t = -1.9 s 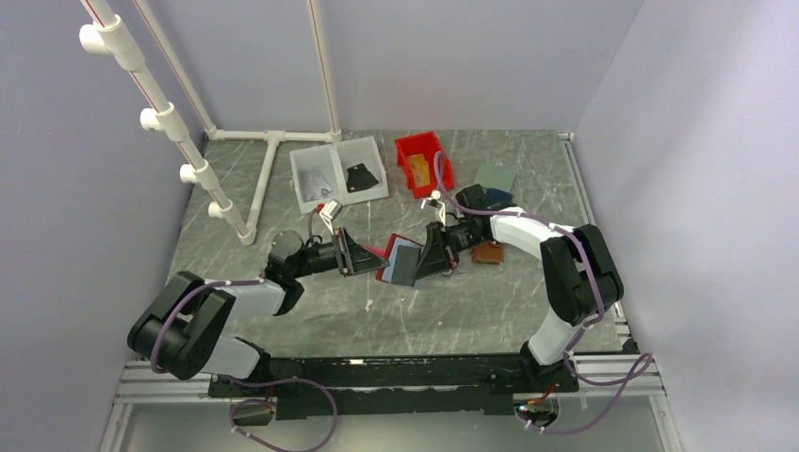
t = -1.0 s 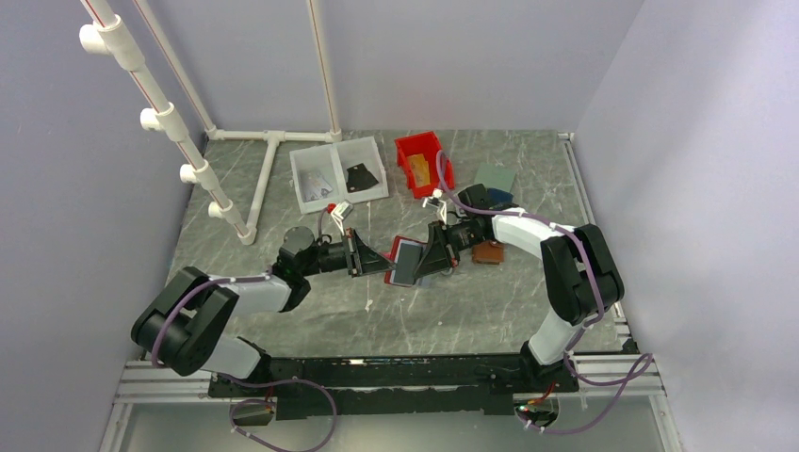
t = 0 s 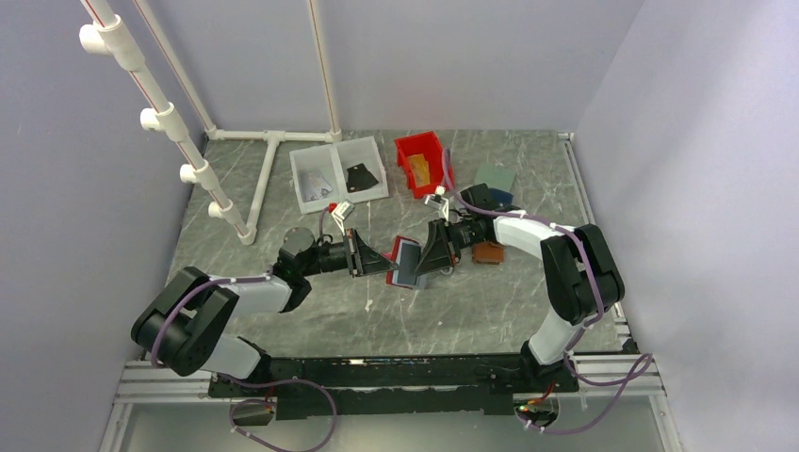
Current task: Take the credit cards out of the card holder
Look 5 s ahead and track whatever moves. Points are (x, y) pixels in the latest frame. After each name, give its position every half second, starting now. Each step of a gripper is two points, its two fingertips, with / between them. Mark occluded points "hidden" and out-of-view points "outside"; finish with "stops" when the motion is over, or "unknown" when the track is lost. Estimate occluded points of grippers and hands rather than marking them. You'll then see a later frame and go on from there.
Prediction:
red card holder: (408, 262) (406, 260) (404, 264) (405, 278) (402, 286) stops
black credit card: (408, 265) (407, 261) (405, 265) (399, 277) (395, 285) (391, 287) stops
left gripper: (397, 263)/(396, 267) (396, 262)/(394, 266) (389, 265)/(387, 268) (384, 279)/(382, 282) (377, 288)/(376, 291) stops
right gripper: (415, 271)/(417, 275) (414, 267)/(417, 271) (412, 271)/(415, 274) (407, 282)/(411, 286) (403, 288)/(407, 291) (403, 288)/(407, 291) (402, 287)/(405, 290) (399, 286)/(403, 288) (394, 284)/(399, 286) stops

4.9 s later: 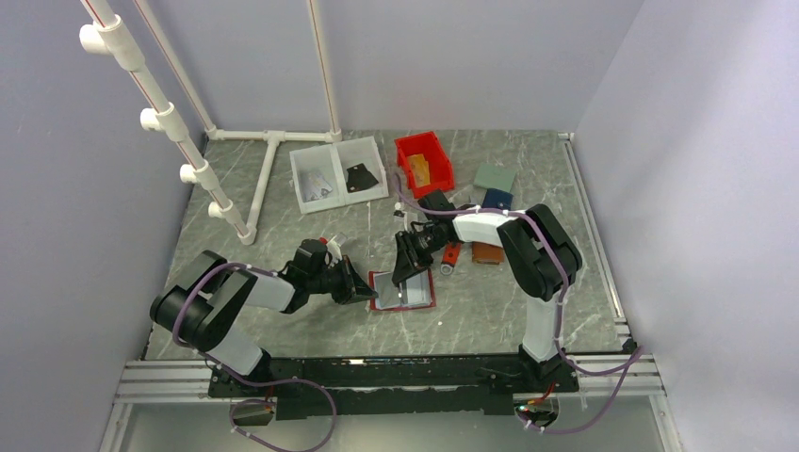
black credit card: (387, 290) (387, 290) (387, 290) (395, 289) (404, 280) (404, 276) (401, 274) (398, 272) (399, 271) (384, 278) (397, 293)
left gripper: (378, 293)/(377, 297) (375, 294)/(374, 298) (372, 295)/(371, 298) (371, 295)/(370, 298) (365, 287)/(360, 294) (360, 276)/(348, 290) (374, 268)/(363, 281) (394, 260)/(387, 269) (396, 261)/(393, 265) (382, 269)/(380, 273) (400, 286)/(395, 289)
right gripper: (393, 281)/(398, 283) (395, 280)/(399, 283) (397, 280)/(401, 282) (403, 278)/(407, 280) (412, 269)/(415, 271) (412, 265)/(414, 268) (409, 263)/(412, 267) (407, 261)/(410, 265) (408, 261)/(411, 265) (415, 255)/(419, 269) (417, 266)/(430, 292)

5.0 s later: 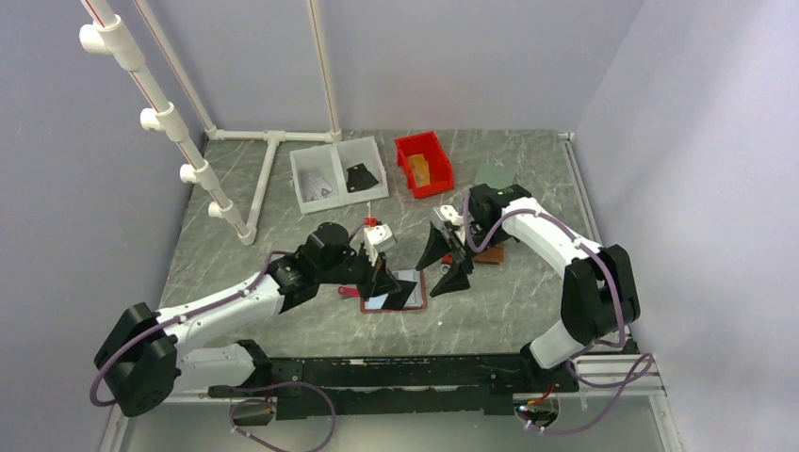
black credit card: (398, 295) (404, 291) (403, 295) (409, 289) (411, 272) (411, 270) (411, 267) (409, 265) (397, 254) (373, 225) (354, 181)
left gripper: (402, 287)/(397, 291) (407, 283)/(402, 288) (408, 290)/(395, 296) (385, 262)/(368, 278) (400, 238)/(390, 265) (409, 243)/(399, 273) (410, 255)/(405, 269) (409, 261)/(406, 266) (397, 256)/(394, 261) (371, 228)/(368, 232) (352, 182)/(350, 186)
right gripper: (417, 267)/(431, 295) (410, 277)/(420, 296) (409, 286)/(413, 290) (416, 279)/(419, 281) (417, 263)/(421, 267) (417, 262)/(421, 266) (416, 262)/(420, 267) (415, 261)/(420, 269) (421, 254)/(425, 274) stops

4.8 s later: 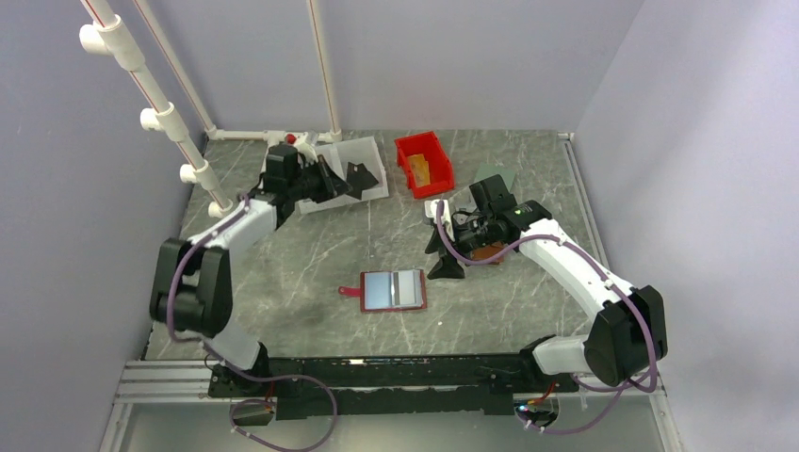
black credit card: (352, 189) (359, 165) (360, 166) (360, 167) (360, 169) (360, 170) (360, 171) stops
left gripper: (351, 187)/(348, 191) (356, 170)/(353, 174) (360, 182)/(357, 186) (365, 194)/(361, 199) (370, 207)/(366, 211) (374, 219)/(370, 224) (379, 231)/(374, 237) (383, 243)/(378, 249) (388, 256)/(382, 262) (393, 268)/(386, 275) (397, 280)/(390, 287)
right gripper: (426, 251)/(428, 277) (426, 251)/(428, 277) (424, 254)/(426, 278) (421, 257)/(424, 278) (419, 260)/(422, 279) (417, 263)/(421, 279) (415, 266)/(419, 280) (413, 269)/(417, 280) (410, 272)/(415, 281) (408, 274)/(413, 281) (406, 277)/(411, 282)

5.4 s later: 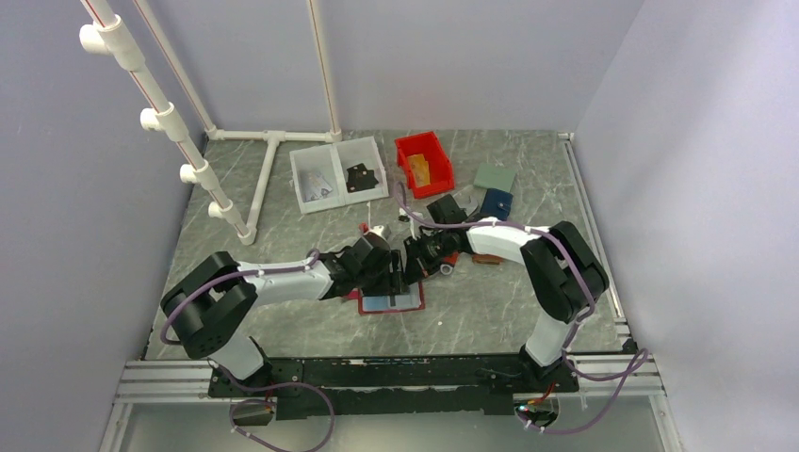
left gripper: (401, 290)/(393, 297) (403, 290)/(394, 298) (404, 291)/(395, 299) (406, 292)/(396, 299) (408, 292)/(397, 300) (409, 293)/(397, 301) (411, 294)/(398, 301) (413, 295)/(399, 302) stops

